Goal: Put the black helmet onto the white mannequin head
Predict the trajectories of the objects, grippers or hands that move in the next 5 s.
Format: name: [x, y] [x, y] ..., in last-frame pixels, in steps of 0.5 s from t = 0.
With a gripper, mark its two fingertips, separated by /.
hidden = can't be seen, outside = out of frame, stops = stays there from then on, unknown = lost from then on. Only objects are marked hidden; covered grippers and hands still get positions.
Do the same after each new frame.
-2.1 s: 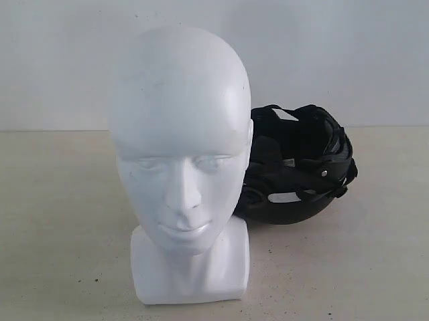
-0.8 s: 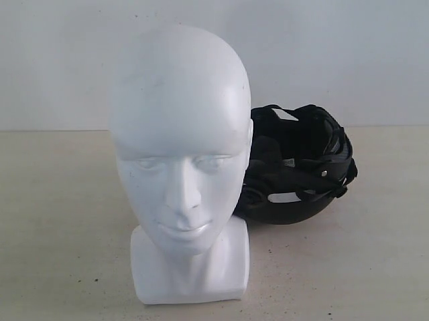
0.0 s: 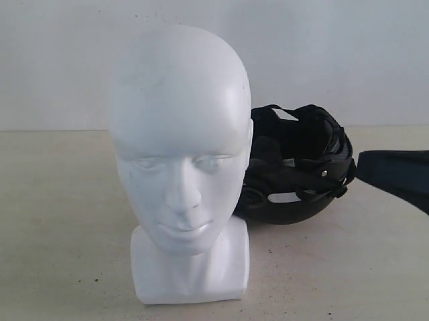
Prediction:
black helmet with visor: [287, 165] [287, 165] [287, 165] [287, 165] [284, 163] [281, 161] [280, 161] [303, 171] [336, 185] [335, 187] [334, 189]
right gripper: [359, 158]/[357, 174] [393, 84]/[383, 101] outside [375, 182]/[383, 211] [339, 149]/[340, 180] [302, 117]/[298, 148] [313, 119]/[306, 154] [358, 141]/[348, 177] [410, 167]/[397, 201] [408, 166]/[397, 200] [407, 165]/[397, 200]

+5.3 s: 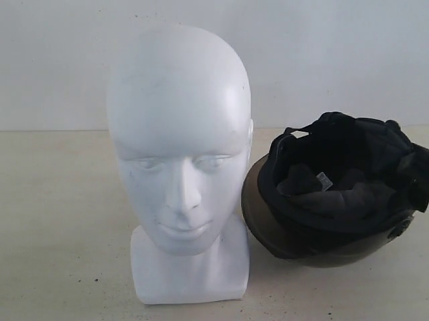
black helmet with visor: [334, 190] [337, 193] [353, 203] [361, 204] stops
right gripper: [406, 164]/[397, 199] [412, 164]/[402, 195] outside outside [302, 177]/[283, 201] [297, 178]/[278, 200] [288, 178]/[269, 199] [280, 179]/[260, 198] [274, 185]/[255, 203] stops

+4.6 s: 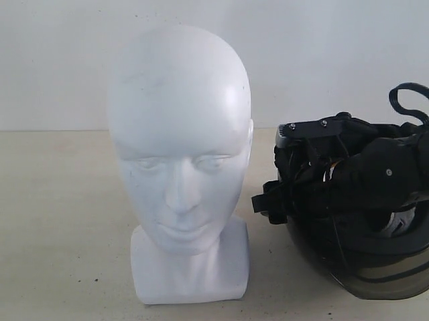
black helmet with visor: [359, 204] [359, 204] [361, 206] [369, 210] [369, 223] [361, 220] [359, 191] [337, 137] [372, 54] hidden hidden
right gripper: [272, 186]/[253, 204] [272, 185]/[253, 203] [274, 186]/[252, 205] [281, 186]/[255, 202] [291, 178]/[266, 178] [317, 148]/[296, 135] [359, 107]/[340, 96] [369, 41]/[351, 29] outside outside outside

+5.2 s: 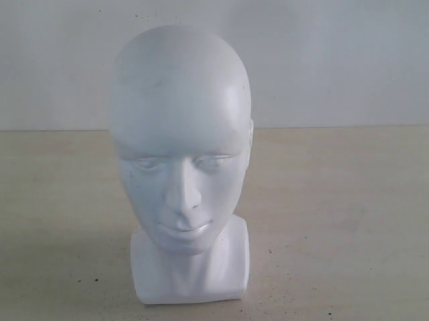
black helmet with visor: hidden hidden [70, 1] [86, 11] [94, 12] [99, 11] [103, 10] [107, 10] [111, 10] stops

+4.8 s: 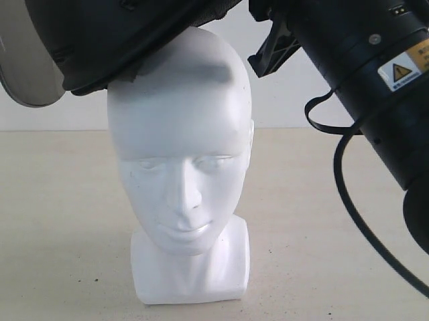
black helmet with visor: [111, 10] [111, 10] [111, 10] [111, 10] [111, 11] [111, 12] [115, 16] [122, 23] [128, 28] [133, 29] [133, 29]
left gripper: outside outside outside outside [24, 0]/[27, 8] [24, 5]/[29, 18] [26, 9]/[32, 26] [29, 13]/[36, 33] [33, 17]/[40, 40] [39, 17]/[47, 43] [39, 17]/[47, 44]

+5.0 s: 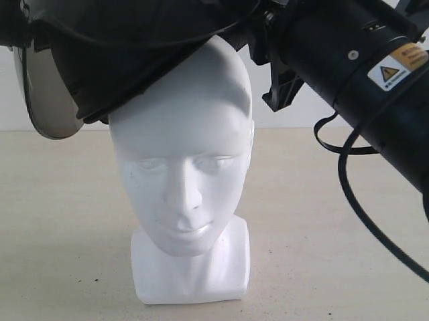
black helmet with visor: [133, 29] [146, 35] [150, 37] [154, 39] [160, 45] [164, 59] [165, 74] stops
right gripper: [225, 17]/[221, 0] [251, 33]/[255, 0] [257, 40]/[262, 0] [263, 48]/[270, 0] [269, 66]/[273, 4] [267, 105]/[276, 45] [277, 141]/[311, 95] [321, 129]/[372, 83] outside outside outside
left gripper: [39, 17]/[47, 44] [48, 23]/[57, 45] [51, 25]/[58, 47] [53, 27]/[59, 49] [58, 29]/[61, 56] [74, 19]/[71, 41] [92, 1]/[80, 13] outside outside outside outside

